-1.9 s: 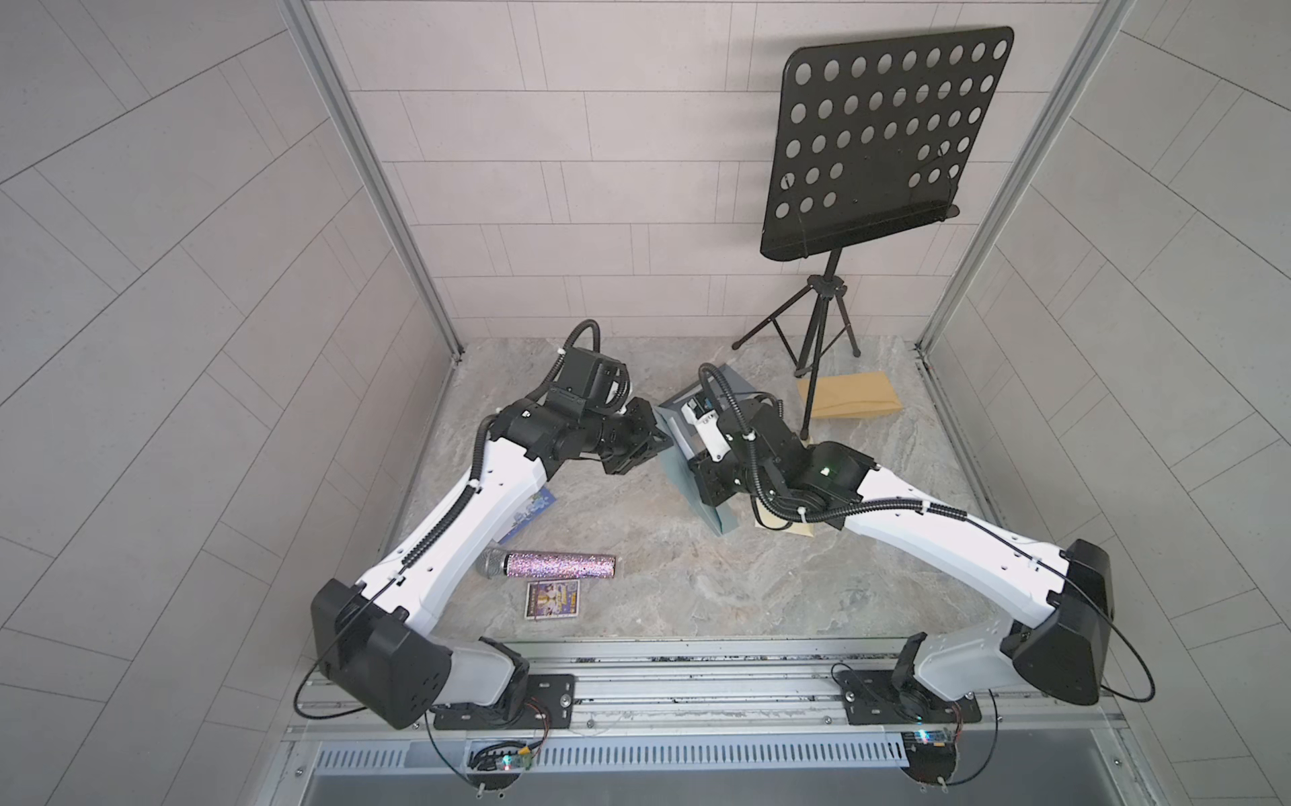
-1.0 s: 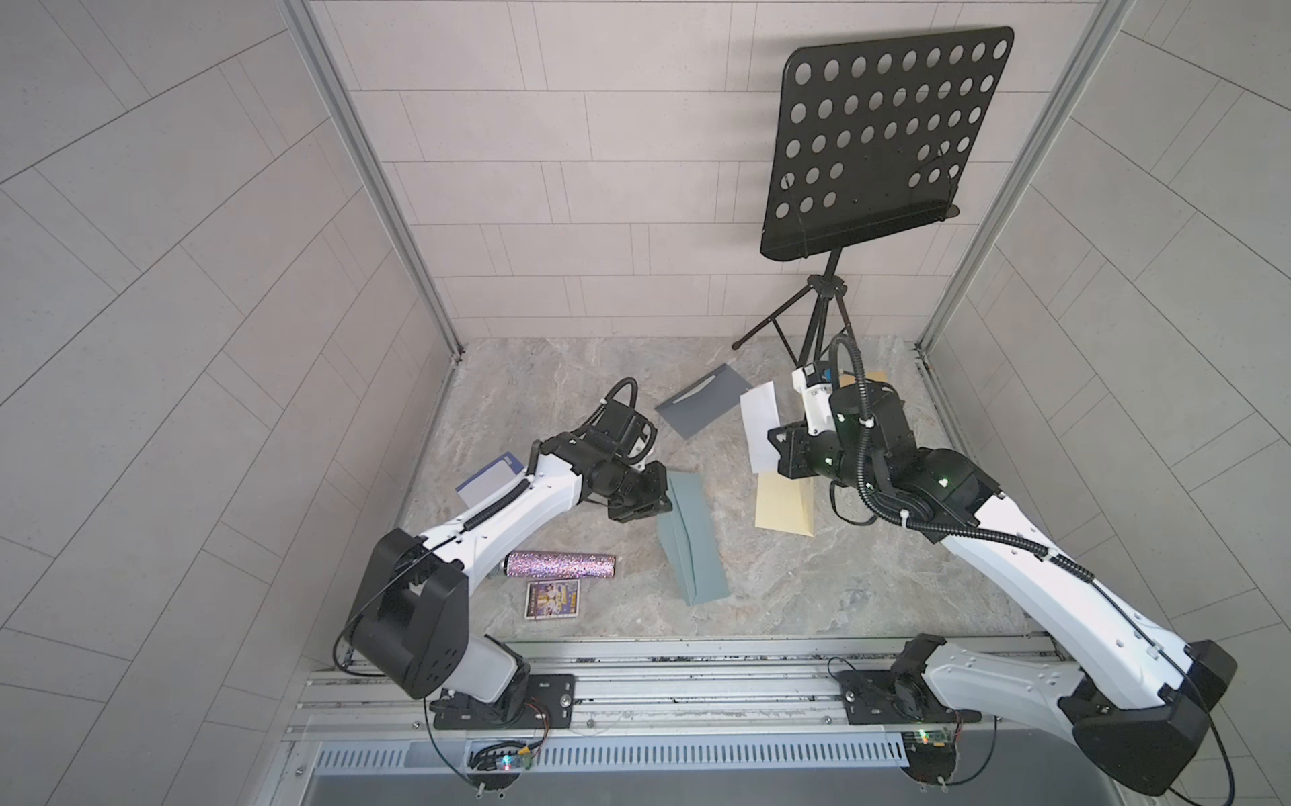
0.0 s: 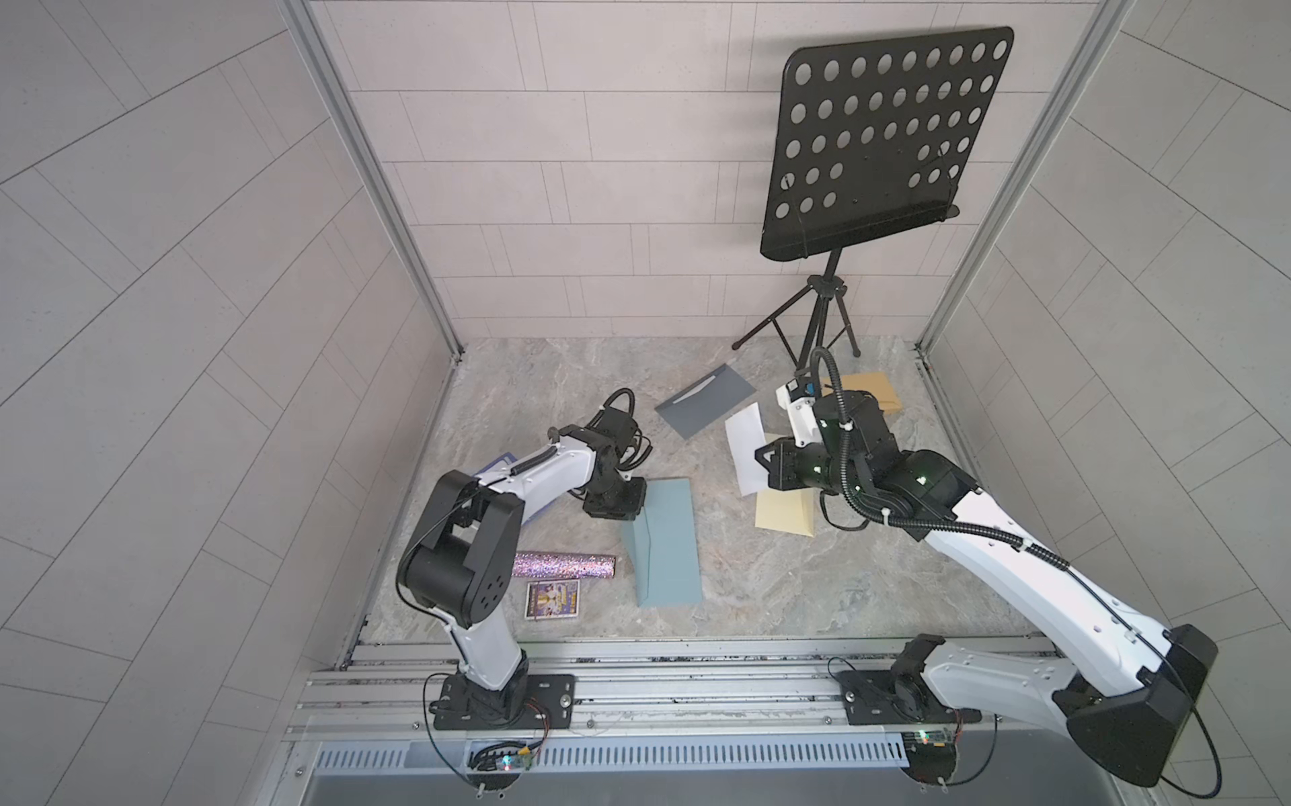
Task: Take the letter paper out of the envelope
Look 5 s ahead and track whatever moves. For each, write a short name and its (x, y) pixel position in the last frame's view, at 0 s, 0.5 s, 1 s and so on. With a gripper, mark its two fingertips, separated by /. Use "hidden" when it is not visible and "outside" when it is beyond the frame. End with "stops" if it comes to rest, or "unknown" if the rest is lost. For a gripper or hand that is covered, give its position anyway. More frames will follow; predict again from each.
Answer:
red-bordered letter paper: (748, 449) (748, 449) (754, 410) (758, 345) (743, 346) (737, 361) stops
left gripper: (635, 510)/(633, 518) (639, 505)/(633, 518) (667, 452)/(662, 464) (698, 395)/(696, 407) (706, 368)/(706, 384) (706, 361)/(705, 379) (704, 366)/(704, 374) (706, 369)/(706, 373) (708, 375)/(708, 379) stops
right gripper: (754, 451)/(754, 455) (754, 451)/(754, 455) (760, 412)/(760, 416) (767, 345)/(767, 349) (755, 346)/(755, 350) (751, 361)/(751, 365) stops

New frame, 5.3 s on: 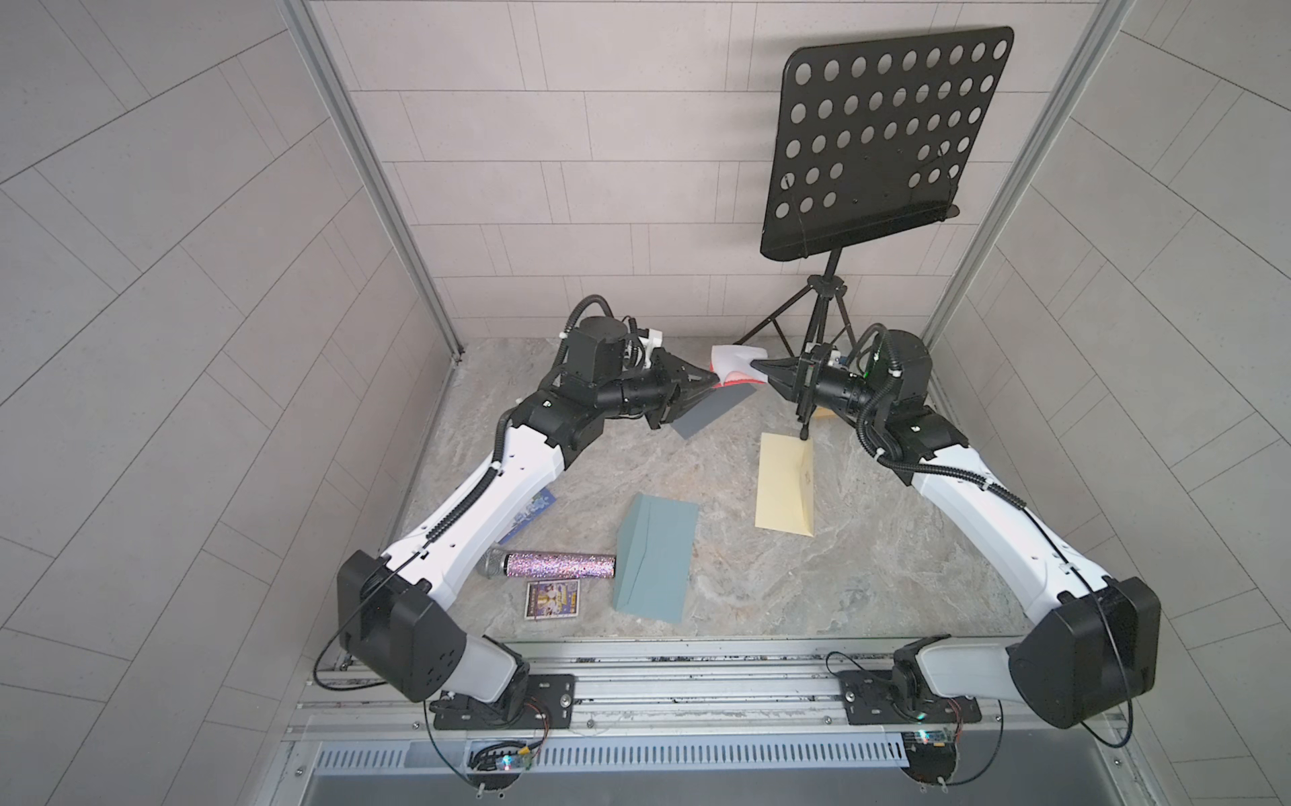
red-bordered letter paper: (738, 365) (734, 367) (730, 373) (727, 374) (706, 377) (697, 381) (698, 385) (716, 378) (719, 368) (731, 368) (743, 383)
left gripper: (718, 375)/(718, 381) (722, 373)/(722, 381) (726, 373)/(724, 381) (721, 382)/(720, 390) (701, 390)/(701, 394) (696, 393)/(696, 397) (700, 397)/(700, 401) (702, 389)/(702, 393) (706, 380)/(706, 384) (713, 375)/(713, 379) (709, 368)/(705, 379)
right gripper: (750, 361)/(750, 365) (746, 363)/(746, 367) (740, 373)/(740, 377) (738, 374)/(742, 381) (740, 414)/(749, 427) (727, 425)/(737, 438) (706, 413)/(716, 423) (724, 401)/(732, 411) (725, 392)/(733, 400) (733, 386)/(739, 393) (756, 387)/(757, 392)

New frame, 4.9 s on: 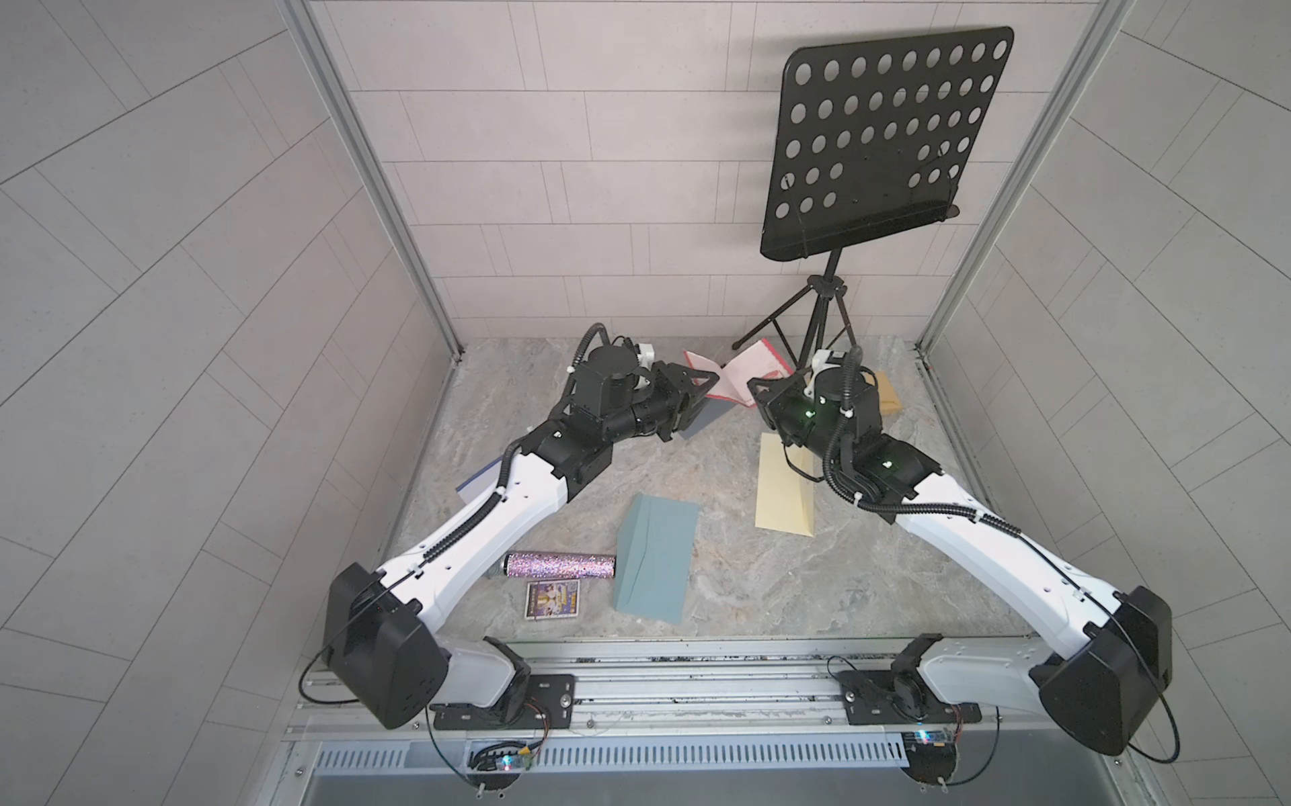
red-bordered letter paper: (736, 375) (763, 405) (751, 424) (737, 427) (732, 419) (726, 412) (721, 405) (725, 397) (728, 399) (809, 420) (848, 448)
left gripper: (718, 375)/(718, 379) (684, 348)/(667, 379) (725, 367)/(720, 405) (715, 376)/(722, 413) (718, 409)/(722, 415) (715, 406)/(715, 410) (708, 396)/(708, 400) (710, 388)/(710, 393) (717, 390)/(715, 398) (692, 412)/(700, 423) (683, 432)/(694, 444)
right gripper: (748, 381)/(750, 385) (777, 405)/(777, 411) (767, 420)/(767, 424) (752, 417)/(752, 421) (742, 407)/(742, 411) (736, 400)/(736, 404) (730, 397)/(730, 401) (726, 393)/(726, 397) (733, 393)/(733, 397) (813, 424)/(813, 428) (849, 436)/(851, 440)

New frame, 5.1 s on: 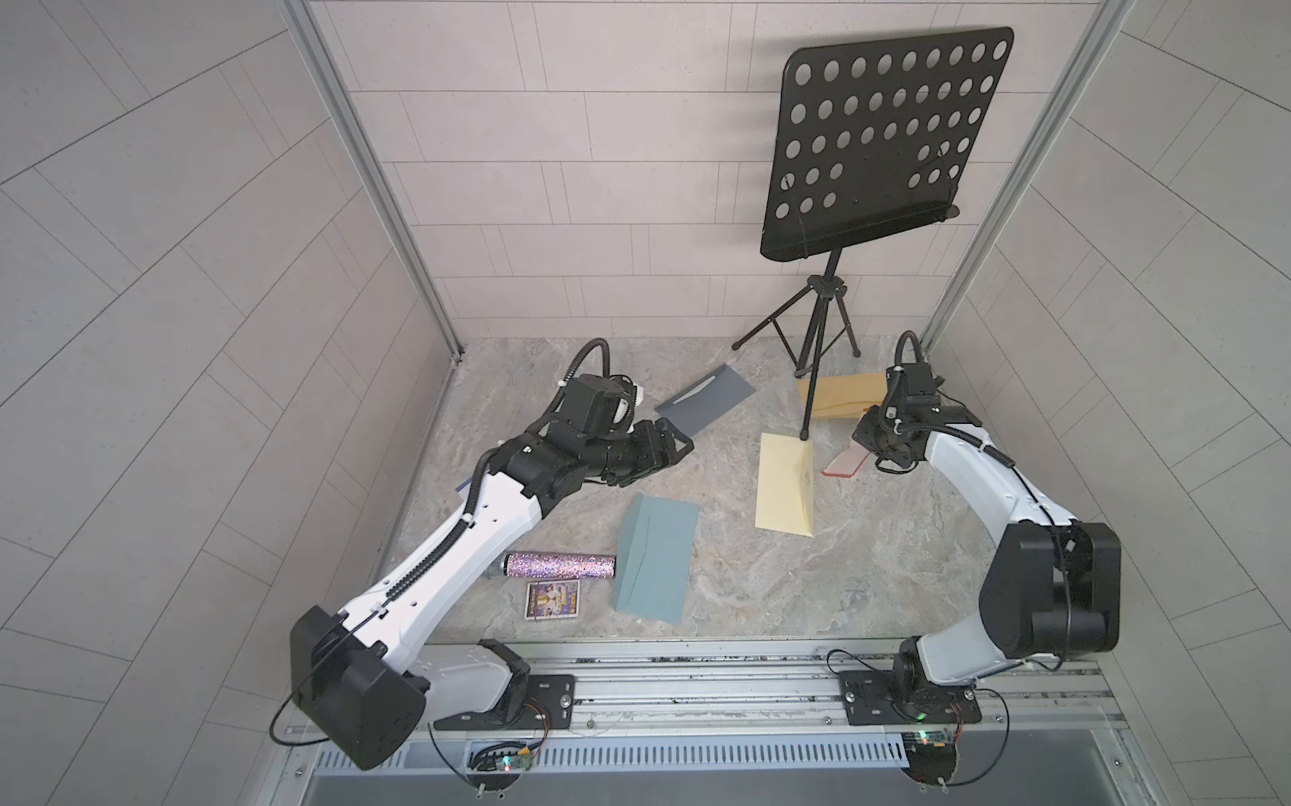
left gripper: (682, 435)/(694, 447) (678, 435)/(689, 447) (679, 434)/(691, 446) (678, 431)/(690, 443) (678, 431)/(690, 443) (678, 431)/(690, 443) (673, 441)/(685, 454) (664, 462)/(674, 476) stops
right gripper: (853, 437)/(855, 441) (857, 446)/(859, 450) (856, 454)/(858, 458) (853, 455)/(857, 459) (862, 450)/(869, 457) (869, 447)/(882, 459) (845, 453)/(861, 465) (792, 468)/(808, 477) (790, 482)/(806, 490) (794, 488)/(805, 495) (801, 494)/(807, 499)

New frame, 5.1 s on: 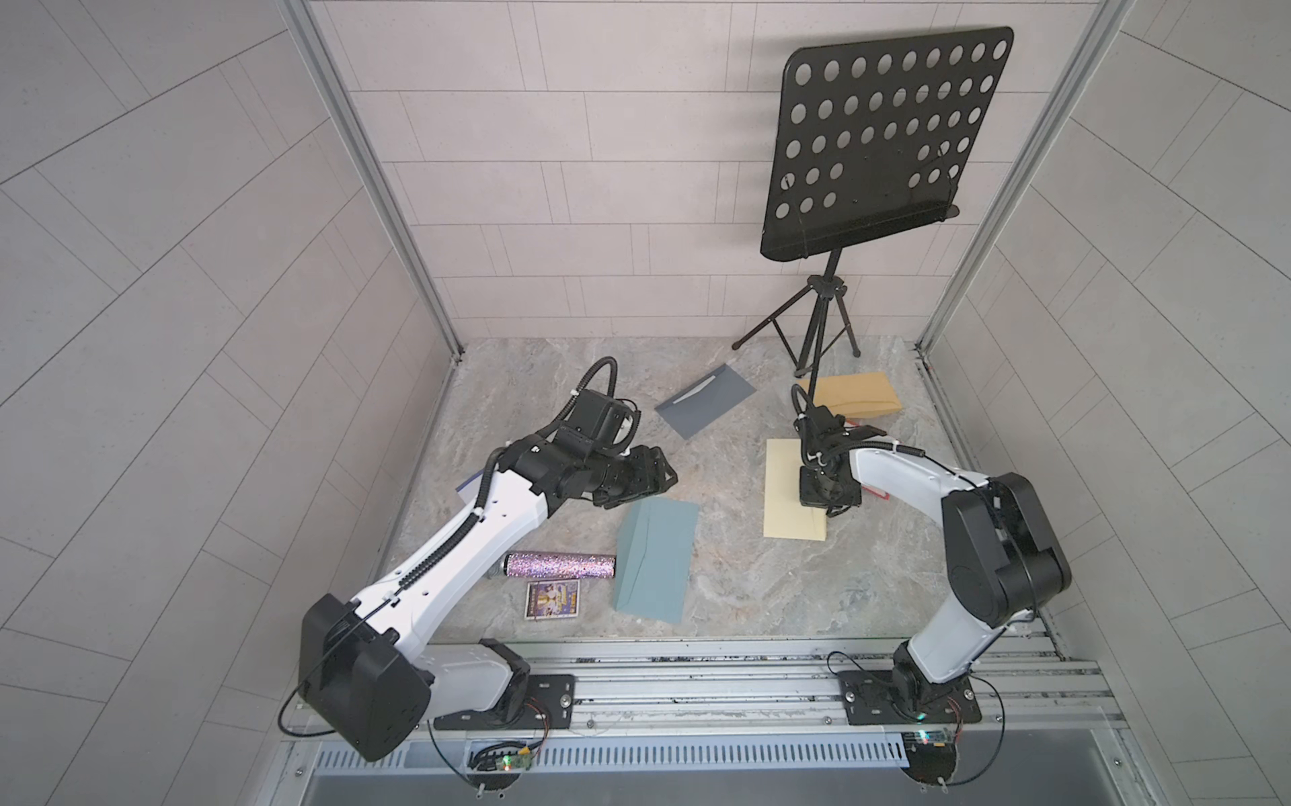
pale yellow envelope: (795, 488) (796, 469) (766, 431) (741, 414) (734, 418) (727, 421) (724, 425) (730, 429) (738, 437) stops
left gripper: (668, 465)/(678, 480) (673, 446)/(684, 459) (692, 417)/(703, 428) (716, 406)/(724, 417) (720, 405)/(728, 415) (724, 404)/(732, 414) (728, 405)/(735, 415) (732, 409)/(738, 419) (738, 419)/(742, 429) stops
right gripper: (803, 496)/(807, 500) (808, 478)/(810, 482) (786, 446)/(788, 450) (760, 430)/(760, 434) (748, 432)/(748, 436) (736, 434)/(736, 438) (729, 436)/(729, 440) (732, 439)/(732, 443) stops

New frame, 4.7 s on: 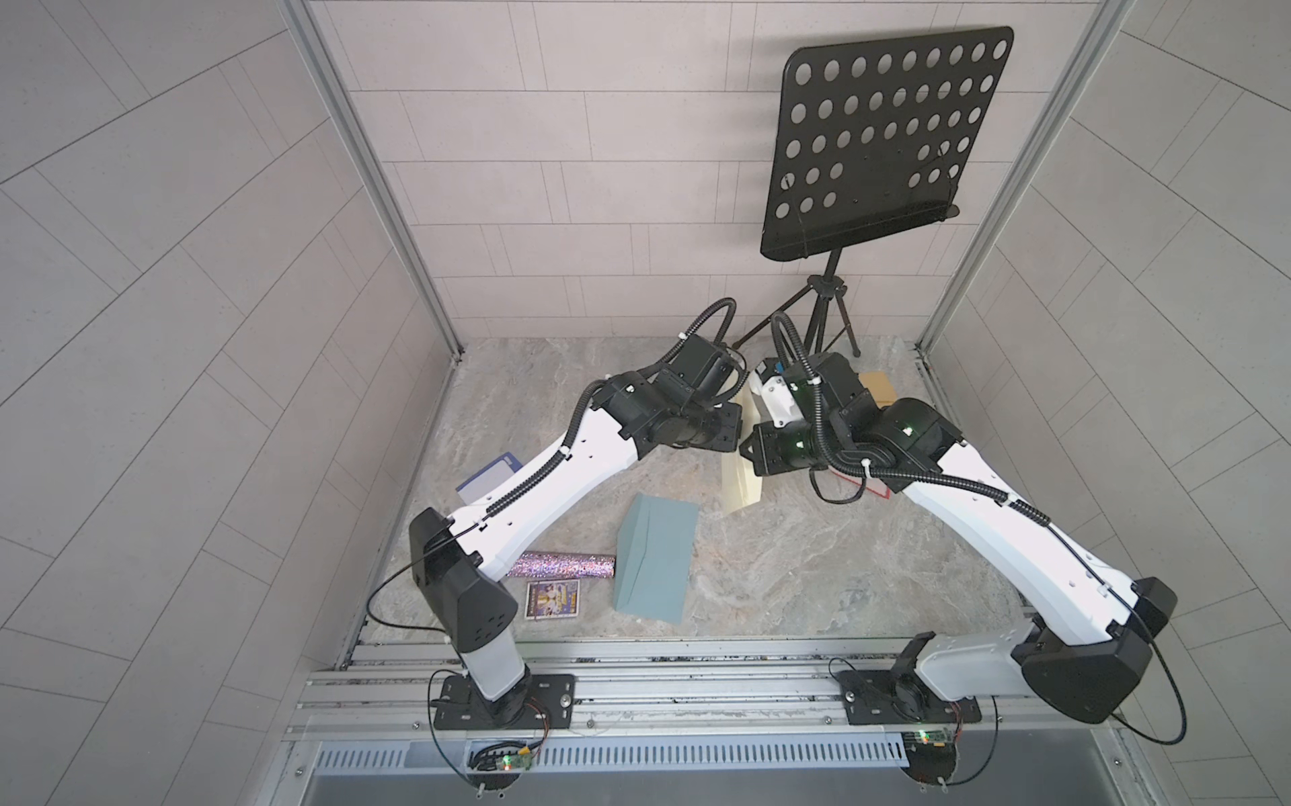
pale yellow envelope: (744, 439) (738, 437) (724, 437) (728, 437) (732, 436) (729, 440) (718, 450) stops
left gripper: (738, 427)/(742, 435) (738, 427)/(740, 435) (720, 413)/(724, 421) (728, 411)/(732, 419) (726, 409)/(730, 418) (706, 395)/(706, 407) (678, 387)/(672, 400) (673, 413)/(669, 424) (670, 433)/(666, 443) stops
right gripper: (738, 447)/(738, 451) (738, 447)/(738, 451) (740, 447)/(740, 451) (738, 447)/(738, 451) (738, 447)/(738, 451) (739, 451)/(739, 455) (740, 462)/(740, 466) (739, 478)/(740, 483) (739, 490)/(741, 494) (742, 480)/(744, 484) (744, 471)/(746, 475)

